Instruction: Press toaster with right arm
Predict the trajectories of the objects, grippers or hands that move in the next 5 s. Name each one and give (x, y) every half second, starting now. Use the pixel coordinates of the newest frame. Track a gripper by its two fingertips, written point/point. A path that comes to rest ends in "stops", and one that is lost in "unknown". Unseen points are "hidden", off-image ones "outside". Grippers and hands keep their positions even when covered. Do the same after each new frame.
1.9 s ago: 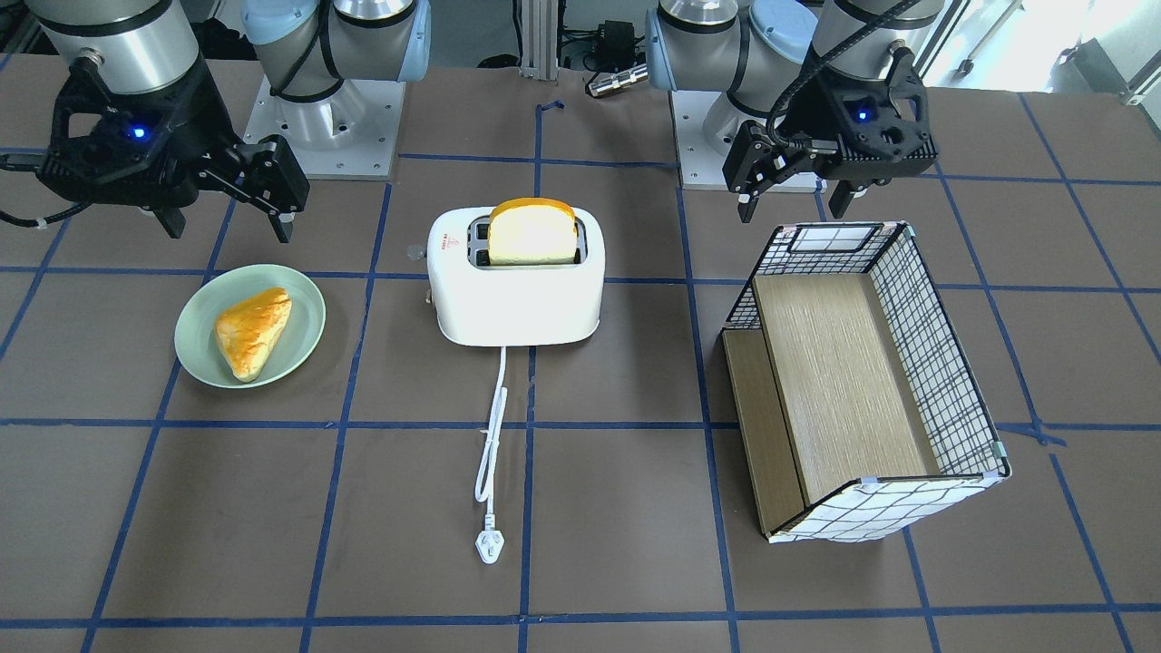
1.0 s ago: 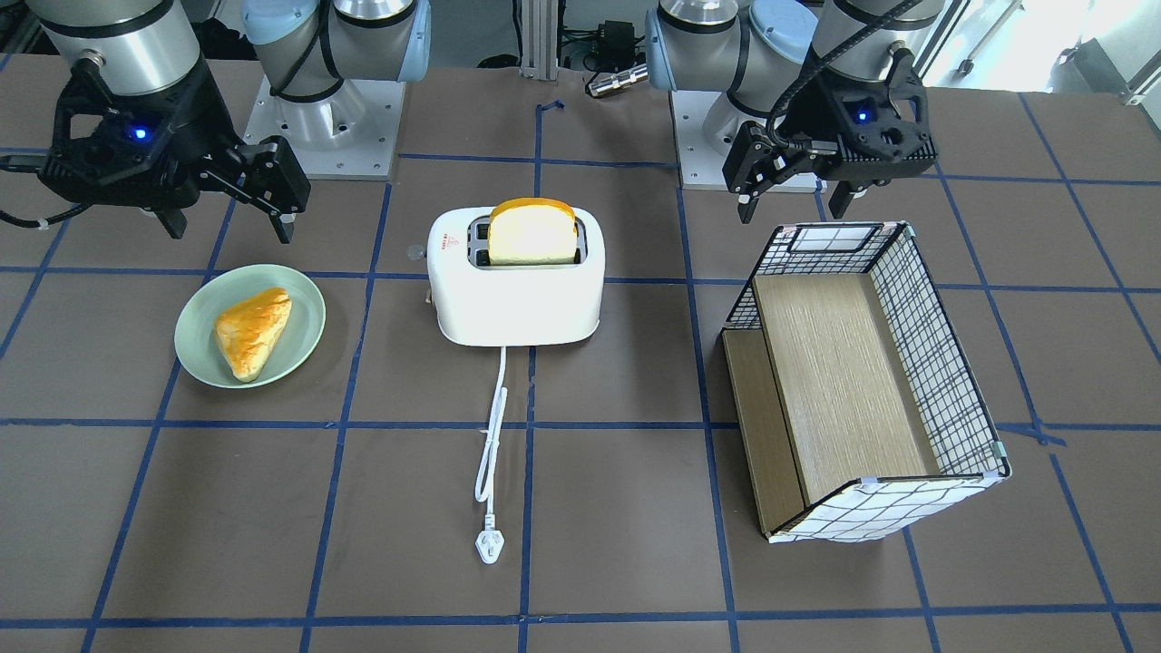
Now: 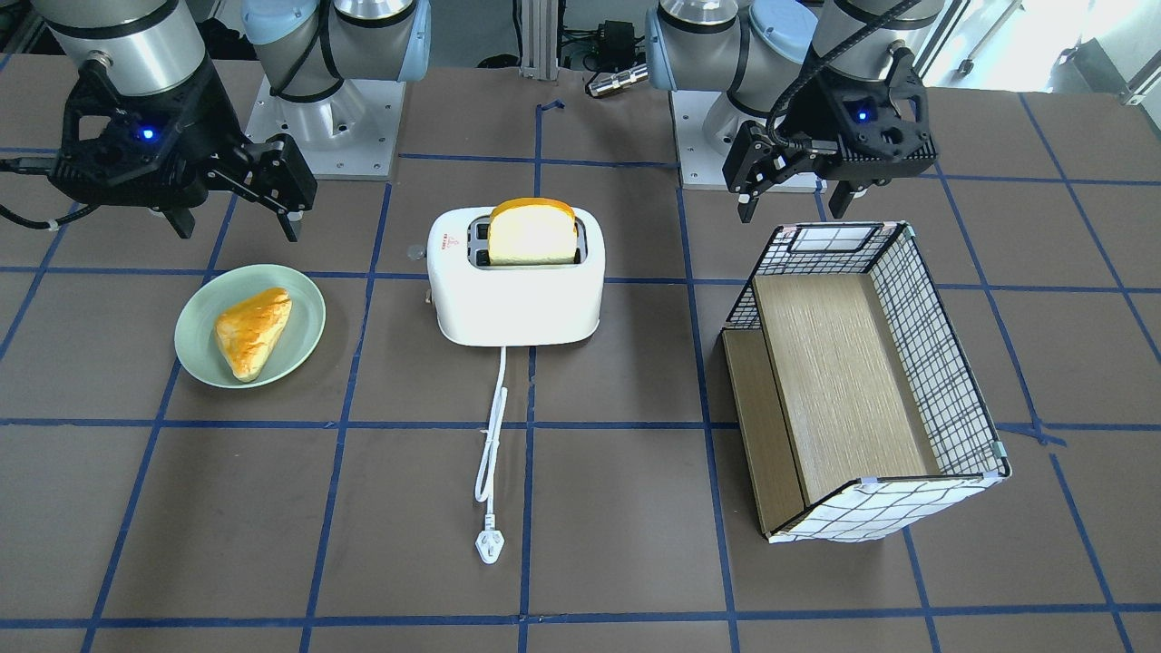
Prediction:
robot's right gripper: (300, 232)/(203, 230) (358, 205)/(274, 208) (374, 206)/(305, 208) (378, 217)/(333, 216) (393, 223)/(393, 223) (397, 231)/(396, 231) (396, 246)/(396, 246) (410, 255)/(410, 255) stops

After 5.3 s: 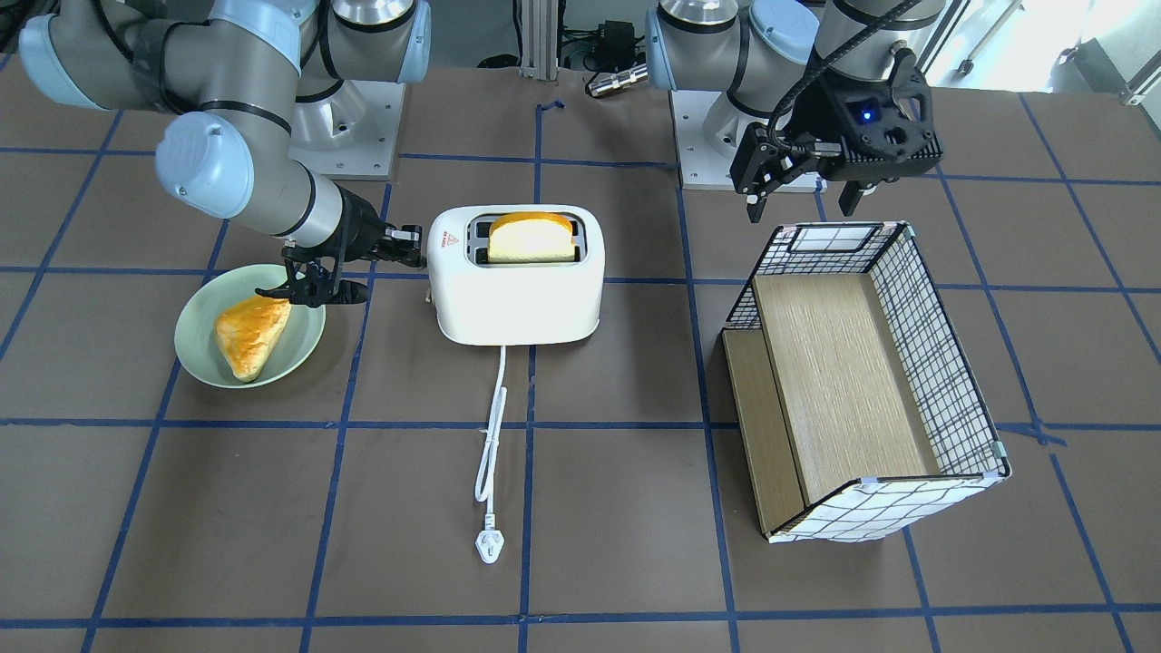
robot's right gripper: (417, 259)/(417, 259) (419, 262)/(419, 262) (422, 267)/(422, 267) (412, 273)/(412, 273) (384, 272)/(384, 272) (318, 264)/(318, 264) (265, 274)/(241, 272) (278, 287)/(183, 284) (286, 266)/(186, 265) (275, 257)/(170, 262) (273, 233)/(171, 236)

